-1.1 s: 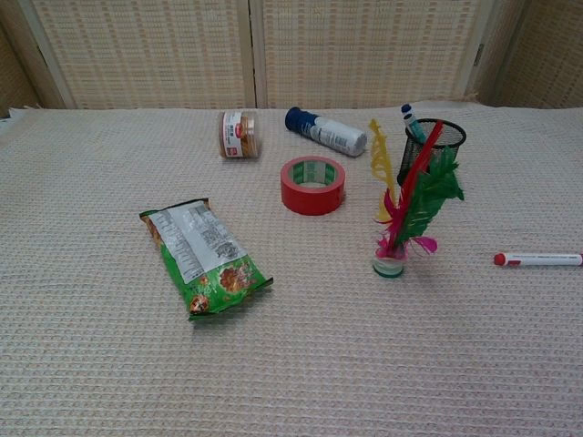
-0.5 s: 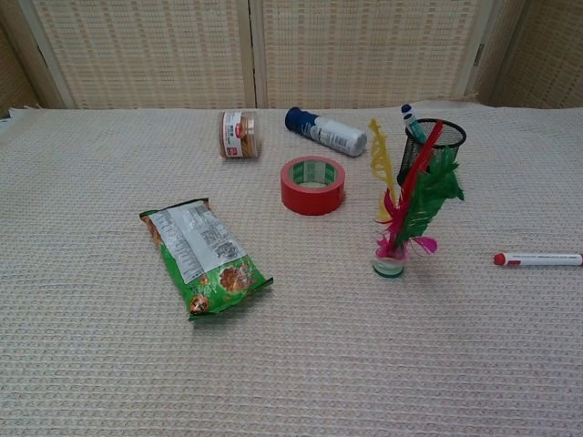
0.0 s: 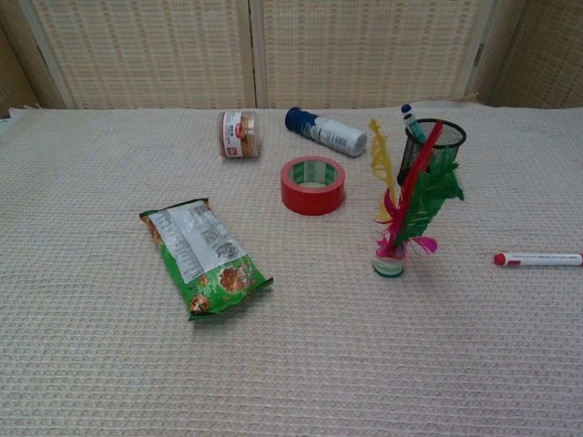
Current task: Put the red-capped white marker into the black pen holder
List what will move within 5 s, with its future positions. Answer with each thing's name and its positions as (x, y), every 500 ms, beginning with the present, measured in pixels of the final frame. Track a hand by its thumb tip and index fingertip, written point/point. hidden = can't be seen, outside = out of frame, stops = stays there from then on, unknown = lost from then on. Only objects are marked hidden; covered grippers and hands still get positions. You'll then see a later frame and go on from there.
red-capped white marker: (543, 259) (543, 259) (543, 259) (543, 259) (543, 259) (546, 261) (543, 237) (526, 152) (479, 76) (429, 86) (434, 122)
five-fingered robot hand: outside outside (547, 253)/(519, 222) (543, 260)/(519, 230) (537, 270)/(517, 244) (534, 269)/(521, 253) (531, 242)/(519, 225) (513, 149)/(506, 129) (473, 67)/(470, 44) (424, 74)/(423, 55) (428, 109)/(428, 92)

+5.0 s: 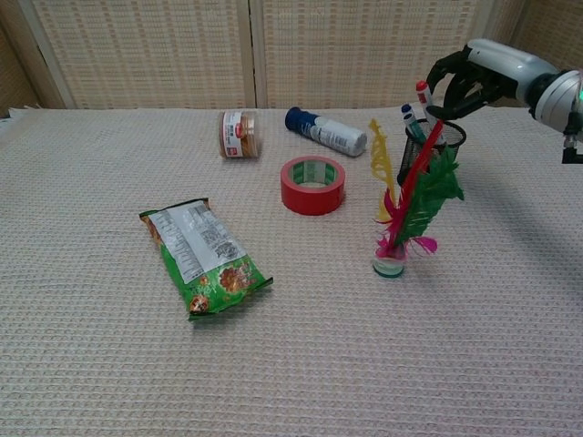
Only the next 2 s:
red-capped white marker: (434, 122) (441, 143) (440, 142) (447, 142) (447, 142)
five-fingered robot hand: (428, 109)/(428, 92) (450, 136)/(449, 111) (451, 126)/(445, 112) (465, 79)/(455, 62) outside

